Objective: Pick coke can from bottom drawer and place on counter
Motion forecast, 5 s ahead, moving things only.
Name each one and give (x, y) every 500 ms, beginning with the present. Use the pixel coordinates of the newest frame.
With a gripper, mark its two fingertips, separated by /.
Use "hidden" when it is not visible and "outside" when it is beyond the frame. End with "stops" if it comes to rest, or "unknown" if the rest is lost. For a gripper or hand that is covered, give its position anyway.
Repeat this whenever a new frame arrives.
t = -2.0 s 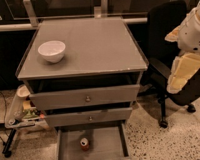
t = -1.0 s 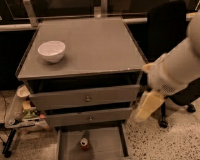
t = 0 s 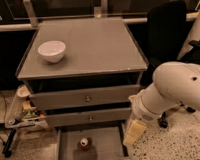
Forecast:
robot gripper with yellow fingers: (126, 144)/(129, 98) (123, 149)/(126, 103) (118, 156)/(122, 116) (115, 159)/(119, 125) (114, 159)/(119, 127) (114, 159)/(119, 130) (114, 159)/(118, 130) (110, 159)/(114, 134) (106, 159)/(111, 136) (105, 159)/(110, 136) (102, 159)/(107, 134)

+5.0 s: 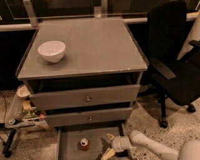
robot gripper with yellow fingers: (102, 159)/(107, 134) (99, 157)/(104, 133) (98, 157)/(104, 132) (93, 154)/(99, 130) (88, 152)/(93, 127) (86, 153)/(91, 128) (83, 153)/(87, 128) (81, 155)/(85, 131) (78, 155)/(83, 135) (78, 150)/(81, 138) (78, 148)/(80, 137)

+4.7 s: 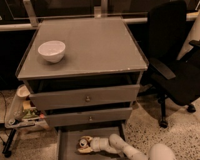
red coke can: (84, 145) (84, 143) (84, 143) (85, 142) (85, 142) (86, 143) (87, 145) (88, 144) (89, 141) (92, 137) (91, 136)
robot gripper with yellow fingers: (78, 150)/(81, 138) (78, 147)/(80, 137) (78, 146)/(81, 137) (78, 146)/(82, 136) (79, 146)/(83, 136) (80, 147)/(85, 137) (81, 149)/(86, 139) (81, 147)/(86, 137) (82, 145)/(88, 133) (84, 140)/(90, 128) (84, 139)/(90, 127)

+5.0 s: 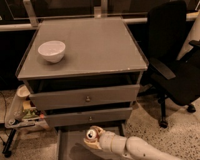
red coke can: (91, 136) (93, 130) (95, 125) (97, 120) (100, 113) (104, 105) (106, 99) (110, 87) (112, 74) (114, 70) (117, 62)
robot gripper with yellow fingers: (84, 139)/(90, 127) (84, 134)/(91, 121) (86, 129)/(93, 116) (88, 124)/(95, 111) (91, 116)/(99, 104) (94, 108)/(102, 96) (96, 102)/(103, 90) (99, 90)/(107, 77) (102, 78)/(110, 64) (103, 73)/(112, 59) (106, 64)/(115, 51)

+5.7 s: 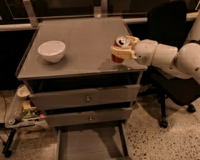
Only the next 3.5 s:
red coke can: (120, 49) (114, 47) (109, 46) (103, 45) (101, 45) stops
robot gripper with yellow fingers: (111, 49)/(120, 37) (106, 46)/(115, 36) (101, 44)/(108, 35) (95, 43)/(102, 33) (93, 43)/(99, 33) (93, 43)/(99, 33) (93, 46)/(99, 33) (93, 50)/(99, 33)

